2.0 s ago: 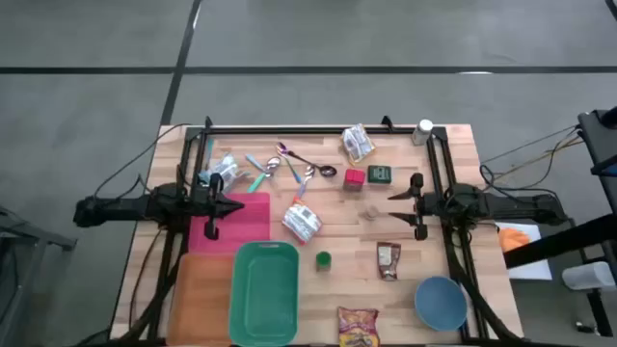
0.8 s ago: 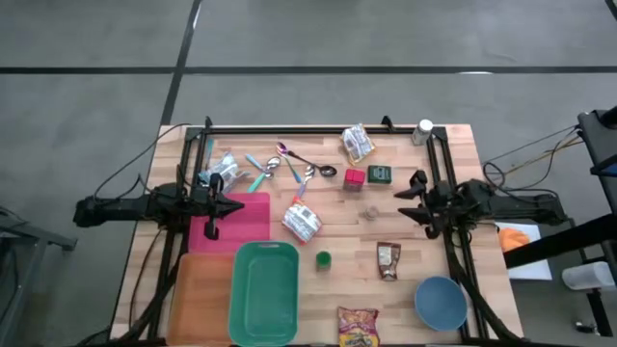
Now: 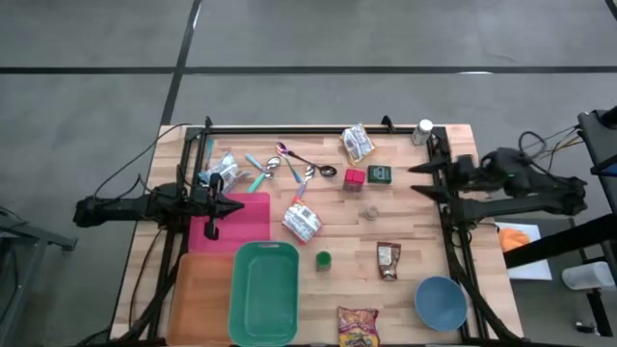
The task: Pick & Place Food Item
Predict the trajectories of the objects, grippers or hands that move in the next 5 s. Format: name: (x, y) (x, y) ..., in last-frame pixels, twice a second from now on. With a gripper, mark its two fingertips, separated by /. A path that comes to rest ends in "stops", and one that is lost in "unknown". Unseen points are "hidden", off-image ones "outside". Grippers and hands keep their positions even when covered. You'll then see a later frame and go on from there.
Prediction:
robot's right gripper: (409, 188)/(406, 172) (380, 207)/(377, 194) (371, 210)/(369, 196) (380, 229)/(378, 218) (379, 249)/(376, 238) (376, 279)/(377, 269) (369, 288)/(373, 279) (376, 311)/(382, 302) (373, 312)/(379, 303) (373, 317)/(379, 308) (373, 317)/(379, 308)

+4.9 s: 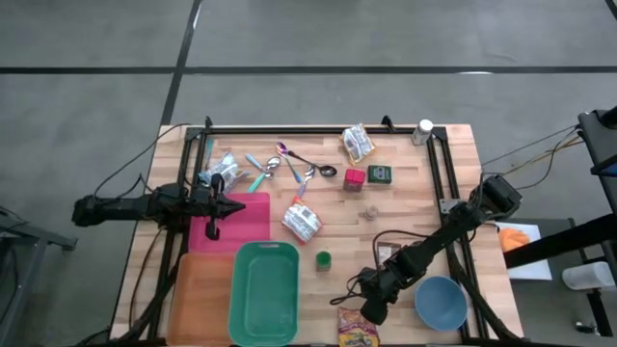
red and yellow snack bag: (359, 328) (361, 327) (363, 323) (366, 300) (360, 286) stops
robot's right gripper: (373, 317)/(379, 308) (377, 313)/(379, 310) (379, 306)/(379, 306) (367, 274)/(368, 274) (359, 262)/(359, 262) (357, 264)/(360, 260) (353, 264)/(360, 255) (350, 268)/(357, 259) (348, 268)/(356, 259) (350, 270)/(357, 263) (354, 268)/(354, 267)

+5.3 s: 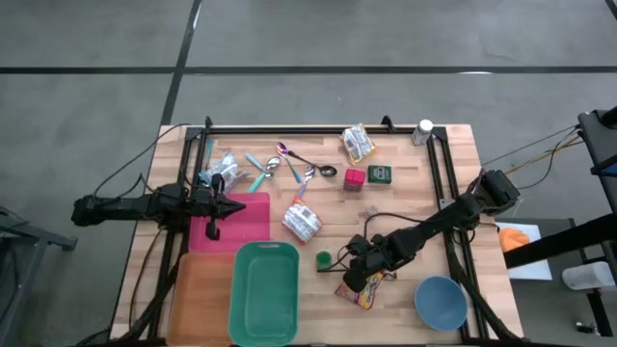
red and yellow snack bag: (361, 285) (357, 271) (332, 266) (306, 262) (286, 267) (277, 271) (274, 268) (272, 265) stops
robot's right gripper: (353, 267)/(353, 267) (350, 264)/(350, 264) (338, 263)/(338, 262) (307, 258)/(307, 258) (273, 266)/(273, 265) (271, 266)/(271, 266) (272, 266)/(272, 262) (271, 270)/(270, 260) (282, 271)/(280, 260) (334, 251)/(331, 241) (386, 234)/(383, 223)

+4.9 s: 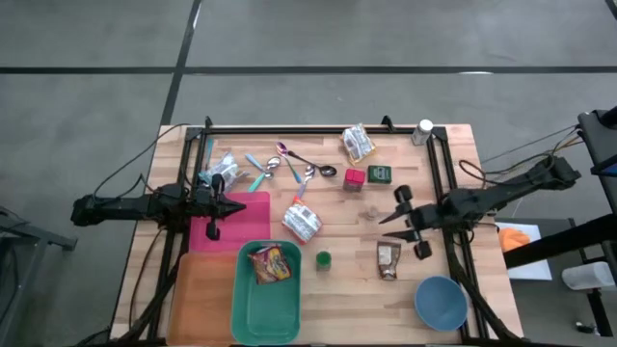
robot's left gripper: (246, 207)/(246, 207) (246, 207)/(246, 207) (246, 207)/(246, 207) (246, 207)/(246, 207) (246, 207)/(246, 207) (246, 207)/(246, 207) (244, 193)/(244, 193) (264, 183)/(268, 197) (283, 180)/(291, 203) (296, 192)/(302, 213) (297, 195)/(304, 215)
robot's right gripper: (382, 235)/(379, 225) (393, 231)/(390, 221) (397, 227)/(394, 217) stops

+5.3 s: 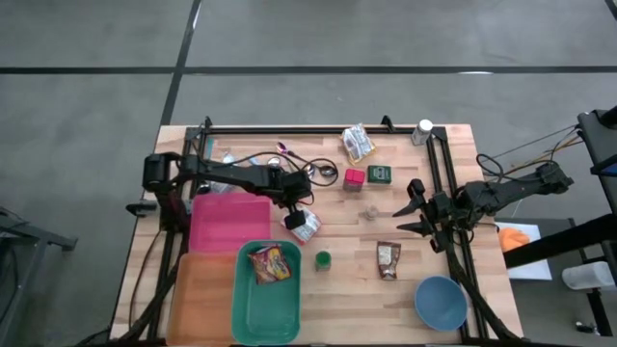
robot's left gripper: (295, 198)/(302, 218) (295, 201)/(300, 216) (296, 205)/(298, 211) (299, 207)/(299, 208) (302, 205)/(302, 205) (306, 200)/(306, 200) (305, 200)/(305, 201) (303, 196)/(306, 205) (296, 191)/(303, 205) (294, 194)/(301, 208) (294, 196)/(301, 210)

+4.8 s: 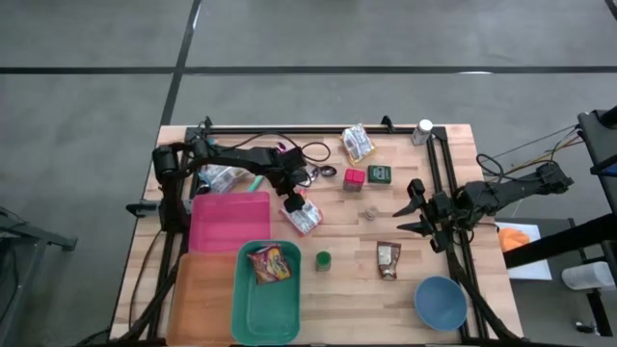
white snack packet with red edges: (302, 215) (302, 214) (302, 214) (303, 212) (304, 207) (306, 201) (308, 196) (298, 199) (290, 216) (282, 237) (274, 257)
spoon with lavender handle: (307, 181) (311, 189) (314, 193) (313, 190) (311, 186) stops
robot's left gripper: (294, 197)/(300, 210) (296, 199)/(300, 208) (298, 201)/(300, 204) (299, 200)/(300, 203) (301, 193)/(302, 196) (302, 190)/(303, 193) (302, 188)/(303, 192) (294, 191)/(295, 196) (273, 203)/(274, 208) (264, 225)/(265, 230) (269, 249)/(270, 254)

